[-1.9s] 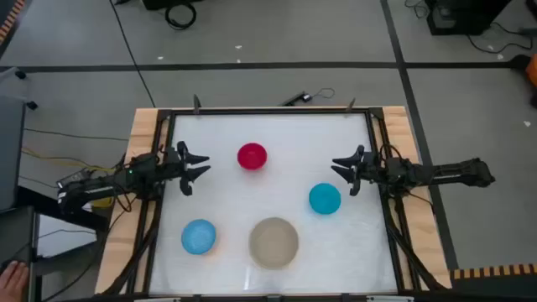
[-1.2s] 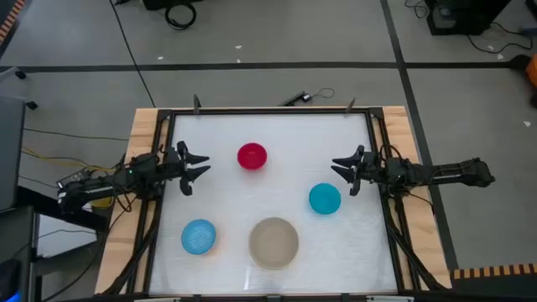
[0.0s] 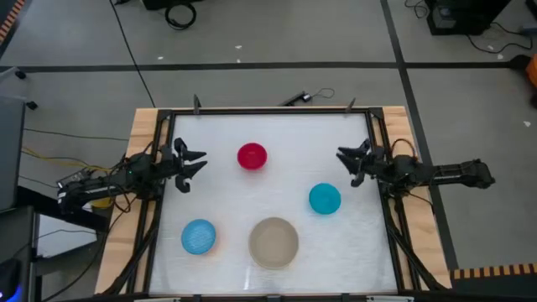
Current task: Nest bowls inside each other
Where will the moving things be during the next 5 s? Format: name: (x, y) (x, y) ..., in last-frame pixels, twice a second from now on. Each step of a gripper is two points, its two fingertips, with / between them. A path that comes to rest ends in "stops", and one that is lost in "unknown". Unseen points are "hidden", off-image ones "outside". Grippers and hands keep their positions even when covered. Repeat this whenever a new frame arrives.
light blue bowl: (199, 237) (199, 237) (199, 237) (199, 237) (208, 233) (231, 224) (254, 215) (261, 213) (257, 215) (243, 216) (214, 221)
robot's left gripper: (206, 154)/(207, 162) (210, 158)/(211, 166) (215, 154)/(218, 161) (210, 188)/(211, 195) (198, 217)/(199, 224) (207, 215)/(207, 216) (255, 193)/(255, 193) (280, 216)/(279, 217) (281, 211)/(281, 212) (249, 199)/(249, 199) (212, 209)/(212, 210)
robot's right gripper: (337, 151)/(339, 146) (332, 150)/(335, 148) (304, 158)/(308, 154) (292, 159)/(295, 155) (289, 161)/(292, 157) (294, 155)/(296, 152) (317, 146)/(317, 146) (331, 153)/(331, 152) (329, 162)/(330, 161) (327, 171)/(333, 165) (323, 166)/(329, 161)

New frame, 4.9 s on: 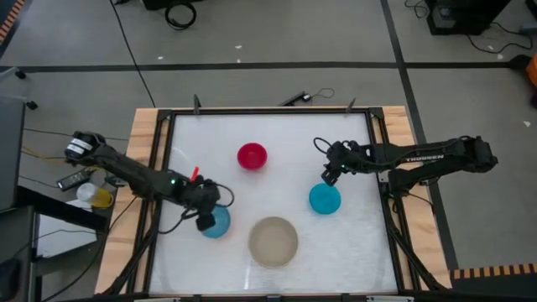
light blue bowl: (214, 221) (212, 221) (211, 221) (211, 221) (211, 221) (211, 221) (211, 221) (211, 221) (215, 221) (237, 221) (264, 230)
teal bowl: (325, 199) (325, 199) (325, 199) (325, 199) (308, 212) (279, 233) (273, 243) stops
robot's left gripper: (215, 207)/(215, 207) (210, 207)/(211, 211) (217, 188)/(218, 198) (233, 179)/(235, 190) (234, 175)/(237, 185) (228, 187)/(230, 197) (222, 194)/(224, 204) (220, 196)/(222, 206) (215, 207)/(216, 210) (241, 201)/(241, 202) (278, 210)/(278, 211)
robot's right gripper: (324, 166)/(330, 160) (327, 175)/(333, 169) (333, 184)/(340, 179) (330, 193)/(336, 189) (313, 186)/(313, 185) (271, 215)/(271, 215) (273, 229)/(273, 226) (279, 208)/(281, 199) (290, 197)/(294, 189) (310, 187)/(316, 179) (324, 188)/(331, 182)

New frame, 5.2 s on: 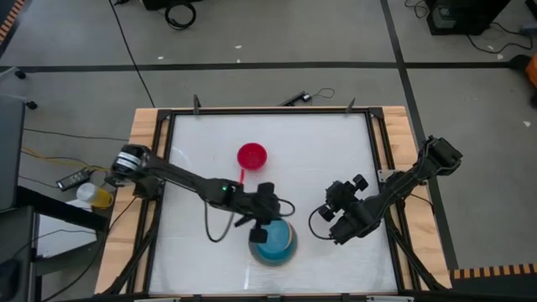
pink bowl: (252, 156) (252, 156) (252, 156) (254, 160) (261, 170) (267, 179) (272, 184) (276, 192) (278, 208) (278, 218) (276, 226)
robot's left gripper: (281, 217)/(281, 218) (279, 223)/(278, 227) (271, 186)/(270, 199) (249, 160)/(250, 170) (253, 162)/(253, 164) (261, 185)/(261, 185) (264, 190)/(264, 190) (268, 191)/(268, 191) (262, 187)/(260, 194) (235, 176)/(237, 186) (234, 178)/(237, 188)
robot's right gripper: (327, 190)/(334, 184) (328, 190)/(335, 184) (328, 190)/(334, 184) (327, 193)/(334, 188) (319, 190)/(325, 184) (292, 166)/(297, 161) (277, 178)/(280, 171) (277, 179)/(279, 173) (284, 182)/(284, 182) (270, 222)/(270, 221) (274, 226)/(274, 221)

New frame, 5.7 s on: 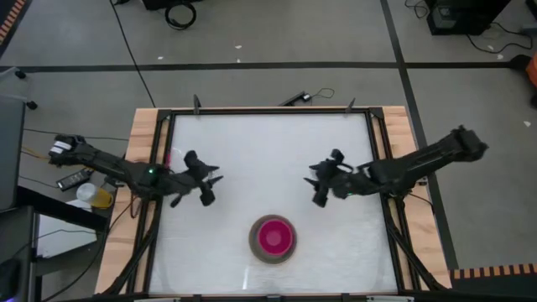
robot's left gripper: (220, 167)/(224, 176) (224, 166)/(226, 175) (214, 161)/(214, 169) (208, 158)/(208, 166) (209, 159)/(210, 167) (209, 161)/(210, 169) stops
robot's right gripper: (304, 178)/(309, 168) (316, 168)/(319, 160) (334, 164)/(335, 159) stops

